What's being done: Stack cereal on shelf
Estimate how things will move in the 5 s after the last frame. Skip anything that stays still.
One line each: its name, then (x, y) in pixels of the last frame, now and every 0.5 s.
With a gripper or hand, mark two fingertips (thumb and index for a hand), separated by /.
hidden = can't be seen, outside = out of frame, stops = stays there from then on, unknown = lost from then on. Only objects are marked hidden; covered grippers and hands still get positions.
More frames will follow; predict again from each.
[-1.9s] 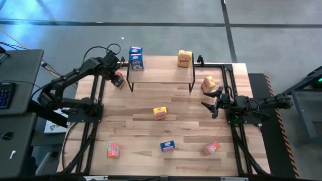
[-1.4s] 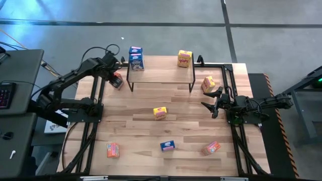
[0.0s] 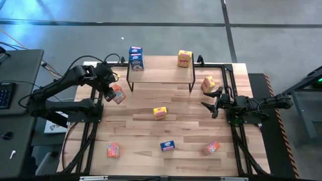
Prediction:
orange cereal box: (117, 94) (129, 95) (142, 90) (151, 80) (155, 68) (159, 57) stops
human hand: outside outside outside outside outside outside outside (128, 178)/(135, 168) (128, 177)/(135, 166) (127, 177)/(134, 165) (122, 180)/(128, 168)
robot's left gripper: (111, 90)/(114, 93) (122, 92)/(124, 95) (136, 88)/(136, 92) (145, 77)/(146, 82) (150, 63)/(149, 68) (155, 56)/(154, 60) (155, 54)/(154, 59) (155, 54)/(155, 59) (156, 53)/(155, 60) (156, 51)/(155, 58) (152, 49)/(153, 57)

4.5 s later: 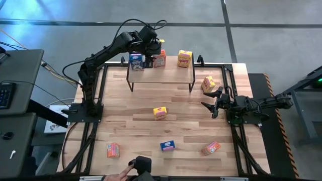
human hand: (127, 177)/(134, 165) (122, 180)/(128, 168) outside outside outside outside outside outside outside outside outside
robot's left gripper: (156, 51)/(155, 58) (152, 49)/(153, 57) (152, 52)/(153, 60) (144, 67)/(145, 75) (136, 81)/(138, 88) (131, 88)/(133, 95) (129, 91)/(131, 98) stops
robot's right gripper: (201, 102)/(203, 94) (201, 102)/(203, 94) (201, 102)/(203, 94) (201, 102)/(203, 94) (201, 102)/(203, 94) (201, 103)/(203, 95) (208, 94)/(210, 85) (218, 76)/(224, 70) (218, 74)/(225, 69) (208, 84)/(214, 80) (205, 83)/(213, 80)

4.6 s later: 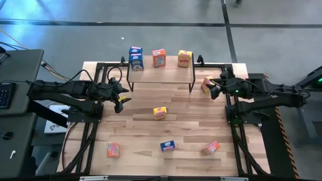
yellow cereal box: (208, 84) (208, 84) (208, 84) (208, 84) (208, 84) (208, 84) (208, 84) (208, 83) (210, 81) (212, 64) (214, 48)
robot's right gripper: (206, 84)/(212, 80) (207, 82)/(215, 80) (208, 82)/(216, 80) (207, 82)/(215, 81) (206, 84)/(214, 82) (207, 85)/(213, 83) (208, 85)/(212, 83) (208, 85)/(212, 84) (210, 80)/(214, 79) (215, 66)/(219, 65) (217, 50)/(221, 48)

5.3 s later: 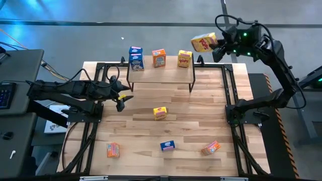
yellow cereal box: (204, 43) (191, 53) (184, 65) (184, 69) (184, 68) (184, 68) stops
robot's right gripper: (210, 45)/(213, 42) (197, 51)/(199, 48) (188, 68)/(189, 63) (187, 70)/(187, 65) (188, 69)/(188, 65) (187, 70)/(187, 66) (188, 70)/(188, 65) (187, 70)/(187, 65) (186, 70)/(187, 64) stops

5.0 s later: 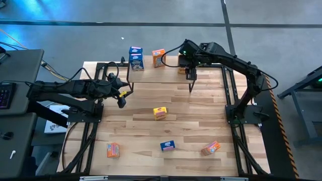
robot's left gripper: (130, 84)/(133, 91) (130, 84)/(133, 91) (130, 84)/(133, 91) (130, 84)/(133, 91) (130, 84)/(133, 91) (130, 84)/(133, 91) (132, 93)/(134, 100) (134, 104)/(134, 109) (128, 103)/(129, 107) (118, 109)/(123, 112) (109, 125)/(115, 127)
robot's right gripper: (186, 69)/(187, 62) (187, 66)/(188, 57) (188, 64)/(190, 56) (194, 69)/(196, 61) (201, 77)/(204, 69) (199, 82)/(202, 75) (194, 87)/(197, 80) stops

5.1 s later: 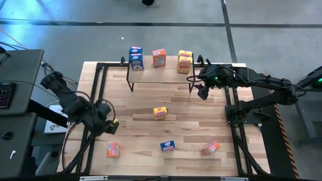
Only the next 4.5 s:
robot's left gripper: (107, 128)/(114, 130) (102, 143)/(110, 145) (112, 153)/(119, 156) (112, 153)/(120, 154) (109, 151)/(117, 153) (107, 150)/(115, 152) (106, 151)/(114, 153) (107, 151)/(116, 153) (109, 151)/(114, 153) (112, 150)/(116, 152)

